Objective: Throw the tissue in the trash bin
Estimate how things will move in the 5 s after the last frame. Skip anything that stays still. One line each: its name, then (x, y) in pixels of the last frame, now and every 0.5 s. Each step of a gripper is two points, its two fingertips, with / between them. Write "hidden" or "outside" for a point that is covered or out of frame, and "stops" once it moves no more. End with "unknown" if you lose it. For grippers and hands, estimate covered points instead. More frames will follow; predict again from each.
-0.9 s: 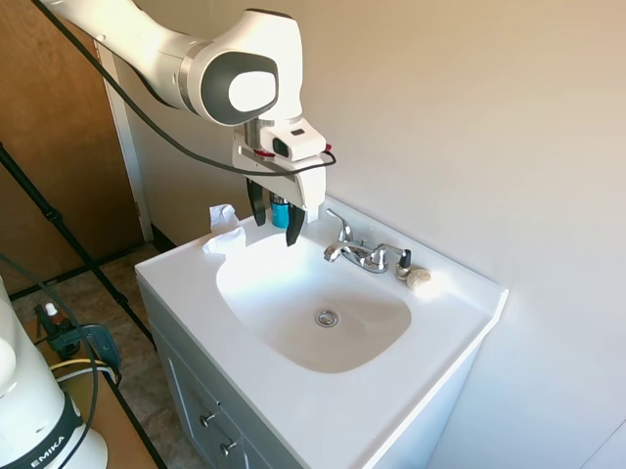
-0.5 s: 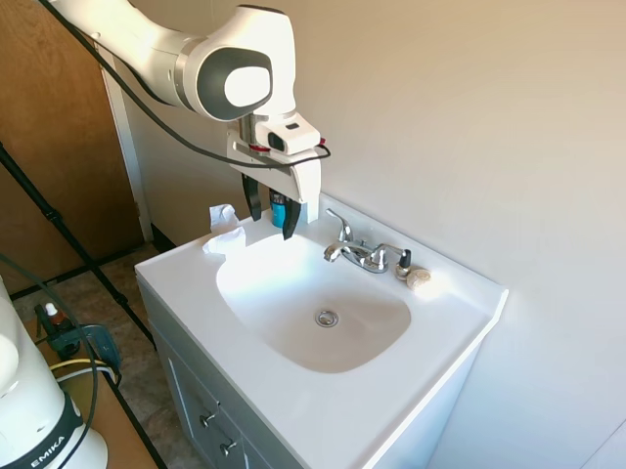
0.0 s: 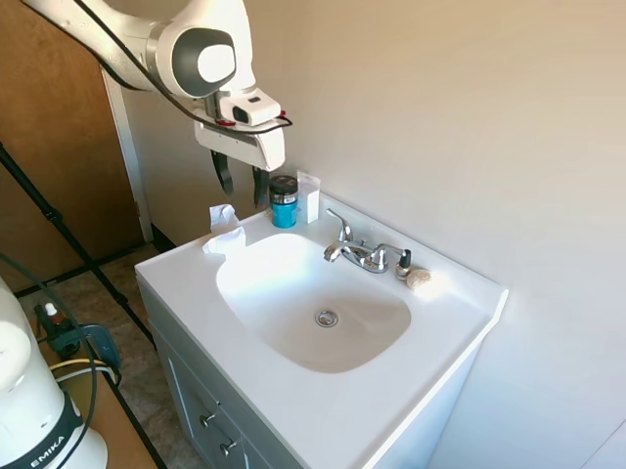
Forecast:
crumpled white tissue: (225, 233) (225, 233) (225, 233) (226, 233) (227, 233) (229, 233) (228, 234) (236, 219) (205, 191) hidden hidden
gripper: (260, 205)/(232, 192) (250, 214)/(224, 204) (245, 231)/(221, 221) (250, 234)/(226, 223) (249, 235)/(232, 228) (245, 235)/(239, 232) (243, 234)/(243, 234) (241, 198)/(241, 198) (202, 166)/(202, 166) (193, 180)/(193, 180) (200, 209)/(200, 209)

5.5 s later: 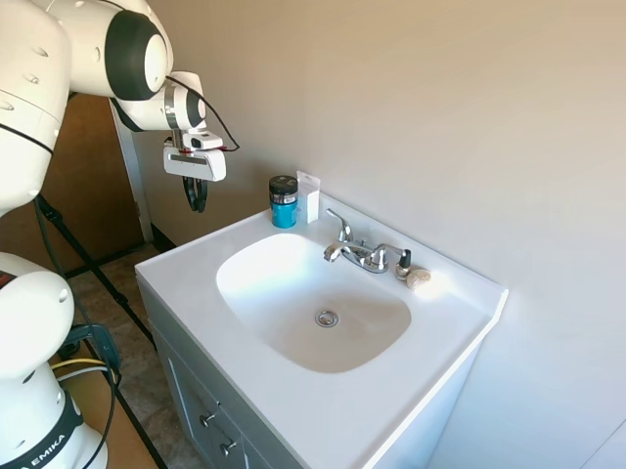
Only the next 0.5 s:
gripper: (200, 209)/(199, 208) (205, 193)/(195, 190)

